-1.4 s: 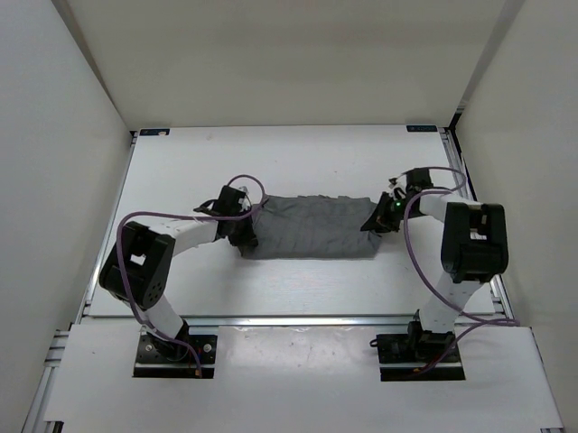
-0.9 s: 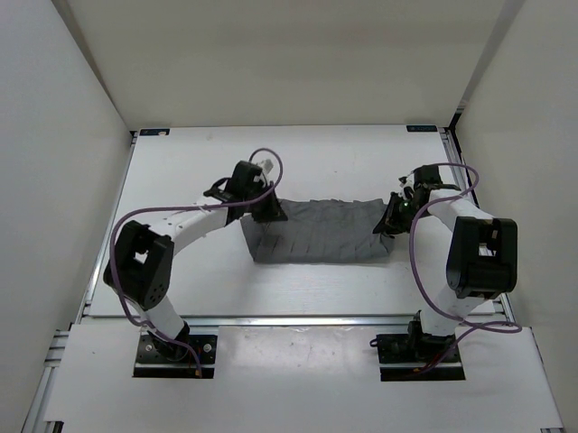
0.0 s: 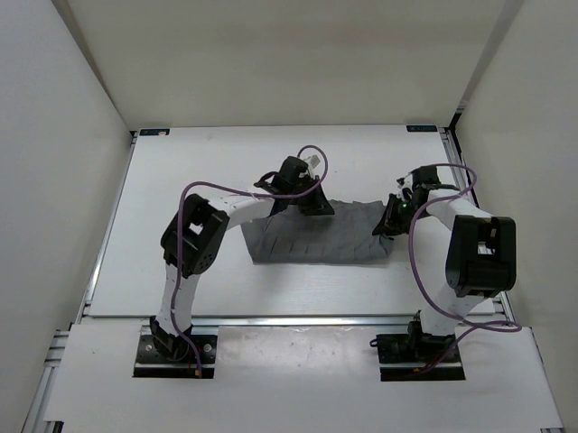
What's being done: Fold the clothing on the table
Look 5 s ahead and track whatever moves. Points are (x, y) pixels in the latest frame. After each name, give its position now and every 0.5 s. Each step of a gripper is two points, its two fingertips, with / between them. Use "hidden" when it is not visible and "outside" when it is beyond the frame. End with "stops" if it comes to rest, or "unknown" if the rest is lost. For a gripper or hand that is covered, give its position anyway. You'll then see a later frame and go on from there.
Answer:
gray pleated skirt: (318, 232) (316, 234) (315, 232) (301, 230) (293, 226) (299, 222) (306, 220) (297, 224) (284, 226) stops
robot's left gripper: (333, 212)/(333, 212) (324, 221)/(324, 221) (327, 222)/(327, 222) (328, 226)/(328, 226) (273, 193)/(273, 193) (238, 247)/(238, 247) (269, 243)/(269, 243) (264, 245)/(264, 245) (223, 220)/(223, 220) (249, 225)/(249, 225) (252, 244)/(252, 244)
robot's right gripper: (375, 234)/(375, 234) (371, 236)/(371, 236) (371, 213)/(371, 213) (322, 208)/(322, 208) (329, 203)/(329, 203) (327, 204)/(328, 204) (302, 199)/(302, 199) (269, 211)/(275, 213) (283, 189)/(289, 191) (298, 214)/(311, 217) (308, 203)/(324, 203)

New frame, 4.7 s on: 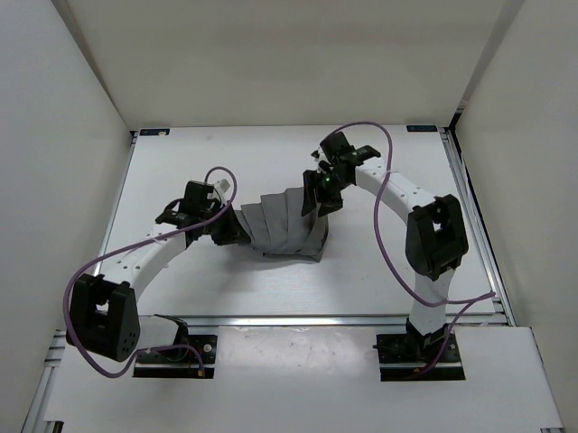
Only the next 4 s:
gray pleated skirt: (284, 226) (284, 226) (300, 229) (309, 232) stops
robot's left gripper: (250, 238)/(250, 238) (252, 246)/(252, 246) (245, 265)/(245, 265) (255, 252)/(255, 252) (278, 228)/(278, 228) (279, 256)/(279, 256) (254, 230)/(263, 226) (227, 259)/(248, 252) (222, 265)/(243, 259)
robot's right gripper: (303, 214)/(318, 215) (307, 212)/(323, 211) (322, 219)/(322, 219) (343, 225)/(352, 228) (339, 218)/(346, 220) (339, 230)/(344, 234) (361, 197)/(366, 201) (377, 218)/(384, 225) (371, 230)/(378, 238)

